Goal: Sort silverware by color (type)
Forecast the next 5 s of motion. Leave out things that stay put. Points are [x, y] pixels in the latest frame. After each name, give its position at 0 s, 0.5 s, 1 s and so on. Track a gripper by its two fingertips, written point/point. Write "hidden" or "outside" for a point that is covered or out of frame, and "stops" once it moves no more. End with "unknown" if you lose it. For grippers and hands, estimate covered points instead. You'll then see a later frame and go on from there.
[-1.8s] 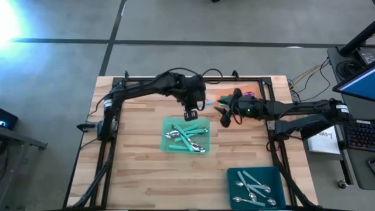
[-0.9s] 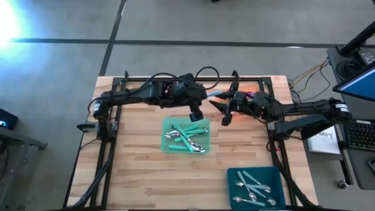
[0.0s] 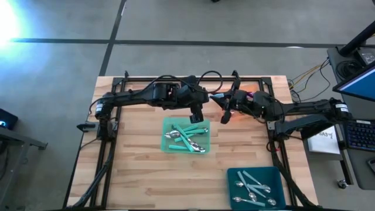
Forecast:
spoon with light blue handle: [210, 97] [221, 124] [231, 147] [241, 163] [250, 179] [257, 188] stops
robot's left gripper: [205, 97]/[205, 99] [192, 99]/[193, 103] [185, 88]/[186, 92] [181, 79]/[182, 83] [178, 80]/[179, 84] [176, 81]/[177, 85] [174, 81]/[175, 85] [175, 82]/[176, 86] [175, 84]/[176, 88] [175, 85]/[176, 88] [177, 83]/[178, 87]
robot's right gripper: [211, 95]/[211, 94] [214, 113]/[215, 112] [232, 156]/[232, 155] [252, 170]/[252, 169] [256, 183]/[257, 177] [239, 173]/[236, 166] [235, 157]/[232, 149] [229, 144]/[228, 138] [226, 128]/[227, 123] [227, 120]/[228, 115] [229, 112]/[231, 108]

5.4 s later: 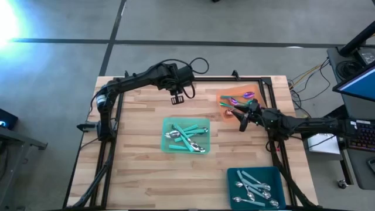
robot's left gripper: [177, 84]/[178, 87] [172, 85]/[173, 88] [168, 76]/[169, 80] [151, 66]/[153, 69] [147, 79]/[149, 82] [146, 87]/[148, 89] [149, 96]/[151, 98] [146, 99]/[148, 101] [142, 95]/[143, 98] stops
robot's right gripper: [231, 111]/[234, 107] [241, 98]/[244, 95] [249, 90]/[252, 87] stops

